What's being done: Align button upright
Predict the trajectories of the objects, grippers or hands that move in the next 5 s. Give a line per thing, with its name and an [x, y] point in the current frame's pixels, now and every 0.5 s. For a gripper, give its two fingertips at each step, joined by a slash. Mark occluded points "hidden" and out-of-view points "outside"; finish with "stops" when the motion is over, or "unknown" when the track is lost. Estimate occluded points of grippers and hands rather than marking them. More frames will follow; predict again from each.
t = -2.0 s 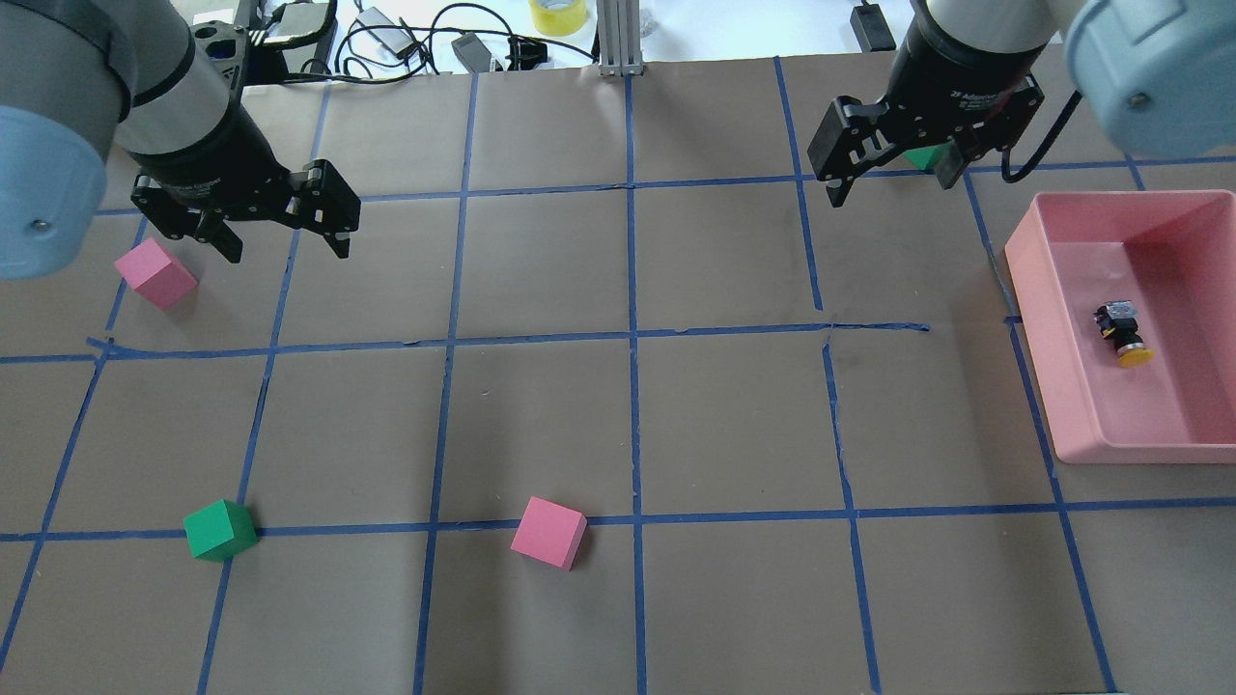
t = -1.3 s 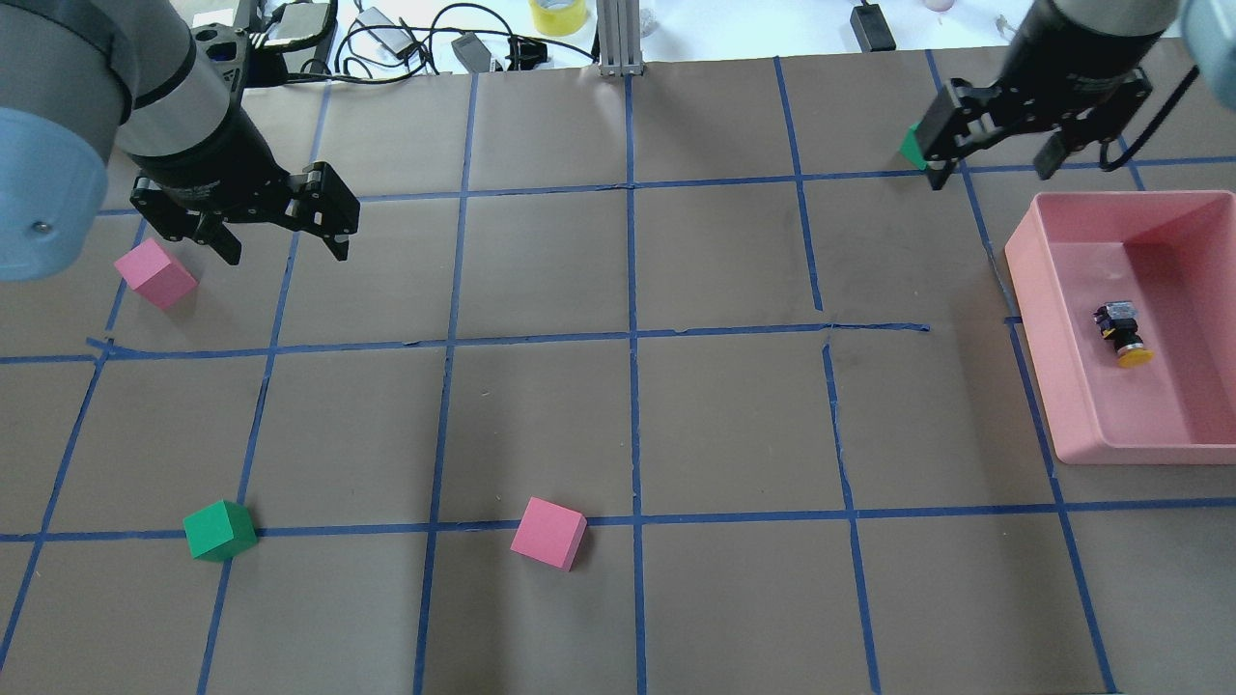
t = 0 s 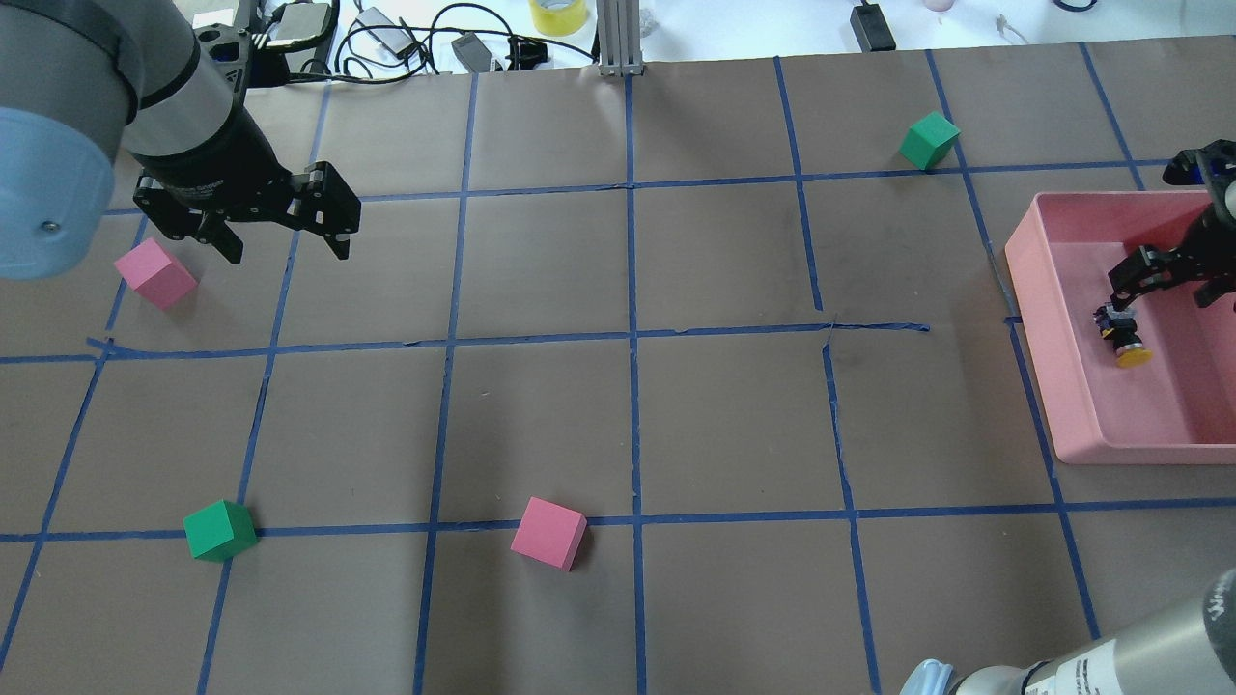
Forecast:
black push button with yellow cap: [1122, 332] [1122, 332] [1122, 332] [1122, 332] [1122, 332] [1126, 330] [1143, 318] [1136, 252] [1019, 184] [795, 217] [669, 262]
robot's right gripper: [1121, 303]/[1199, 301] [1107, 308]/[1182, 307] [1103, 307]/[1176, 307] [1096, 309]/[1169, 308] [1089, 319]/[1160, 318] [1089, 325]/[1150, 325] [1107, 325]/[1139, 325] [1136, 249]/[1172, 247] [990, 161]/[1029, 158] [750, 202]/[786, 203] [628, 253]/[660, 255]

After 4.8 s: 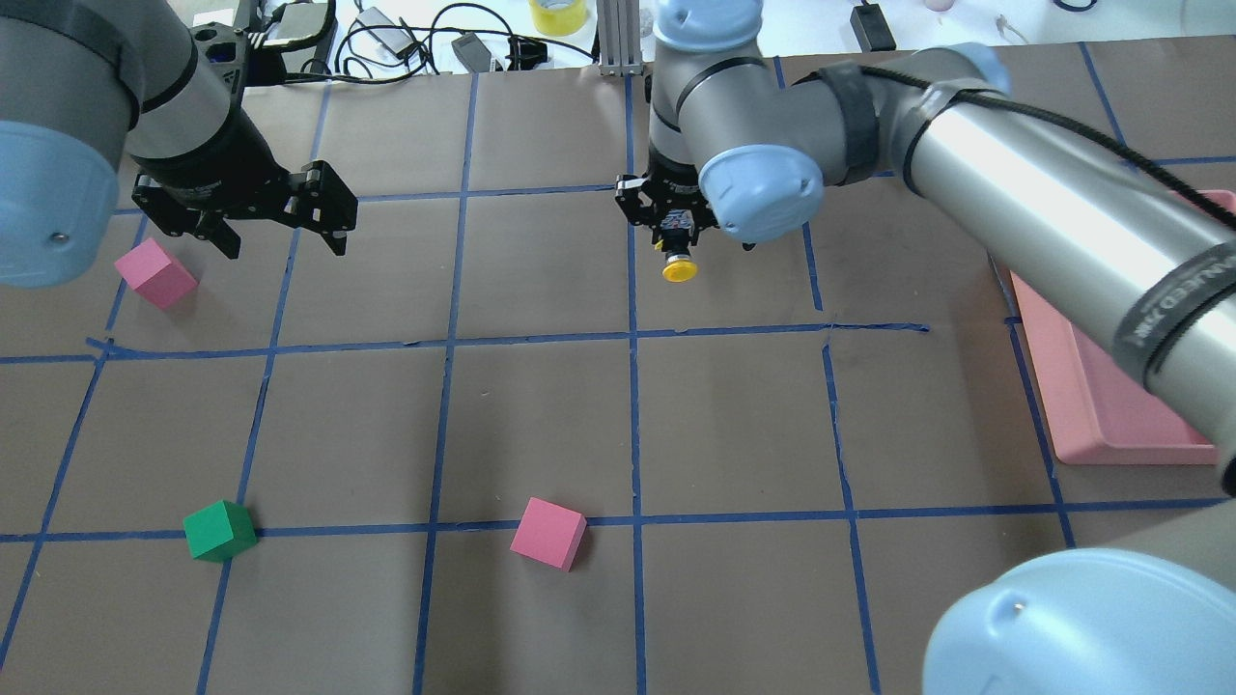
black push button with yellow cap: [678, 249] [656, 279] [635, 309] [624, 324] stops
robot's left gripper: [240, 251]/[338, 247] [241, 252]/[339, 248] [242, 255]/[340, 250] [247, 254]/[344, 249] [259, 256]/[354, 249] [261, 261]/[355, 255] [358, 259]/[440, 252] [463, 288]/[538, 276] [540, 326]/[610, 313] [574, 339]/[641, 326] [590, 348]/[652, 336]
robot's right gripper: [662, 234]/[695, 236] [604, 275]/[634, 276] [604, 301]/[634, 302] [607, 314]/[638, 315] [603, 274]/[666, 273] [755, 186]/[840, 179] [848, 169]/[952, 162] stops

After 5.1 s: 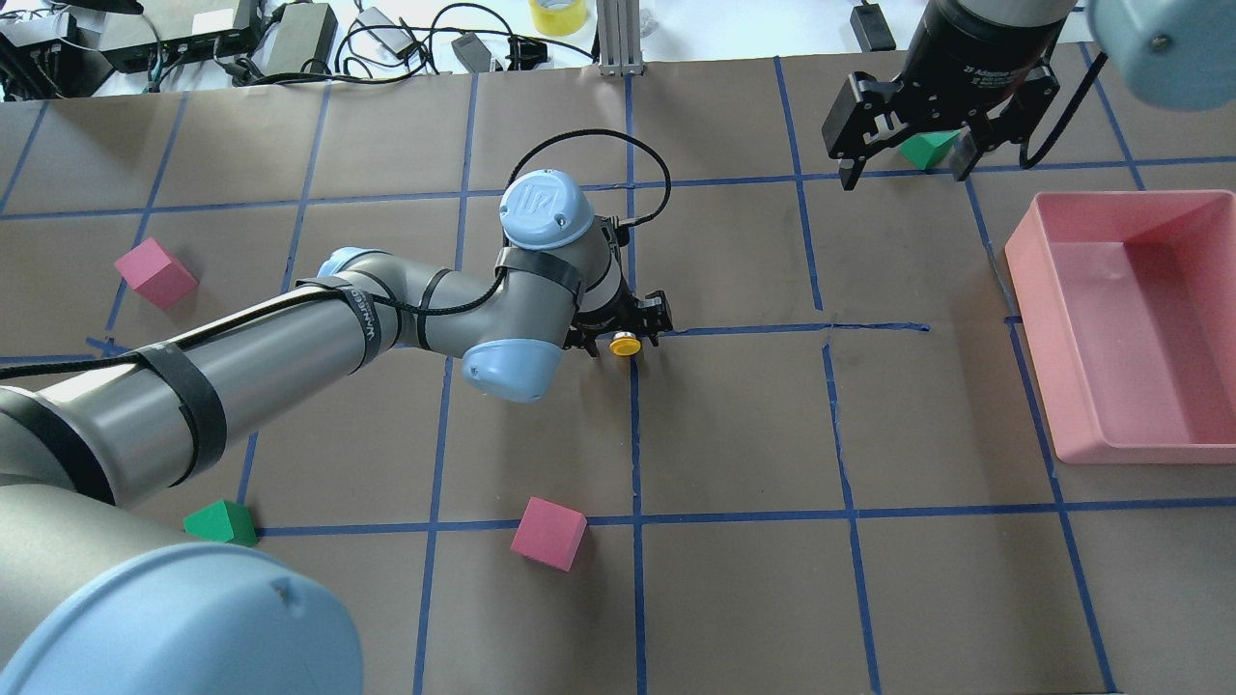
black push button with yellow cap: [624, 324] [623, 333] [616, 352] [607, 356] [604, 359] [616, 358] [623, 354] [624, 342] stops
robot's left gripper: [592, 349]/[652, 338] [611, 360]/[640, 353] [608, 379]/[637, 371] [606, 384]/[636, 372] [601, 389]/[627, 369] [622, 391]/[644, 367] [632, 383]/[652, 357] [635, 363]/[649, 334] stops

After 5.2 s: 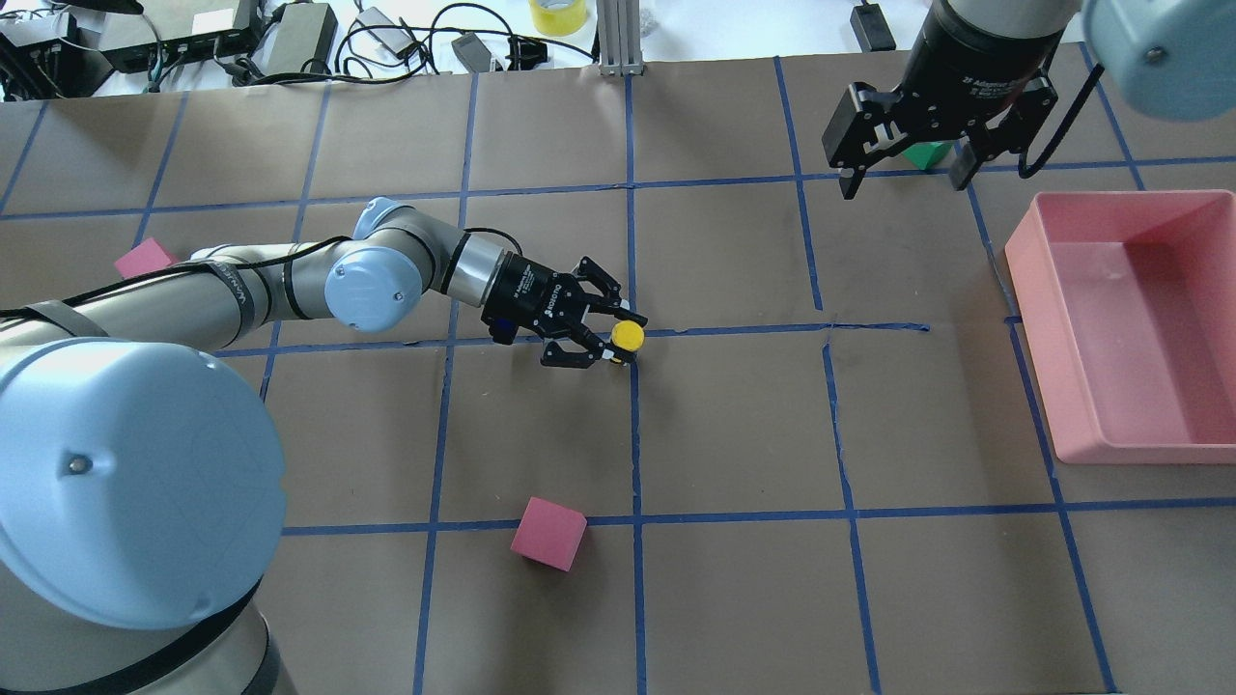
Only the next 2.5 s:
robot's left gripper: [634, 357]/[644, 325] [623, 360]/[638, 313] [579, 322]/[599, 260] [488, 287]/[529, 223] [339, 244]/[415, 211] [269, 193]/[360, 167]

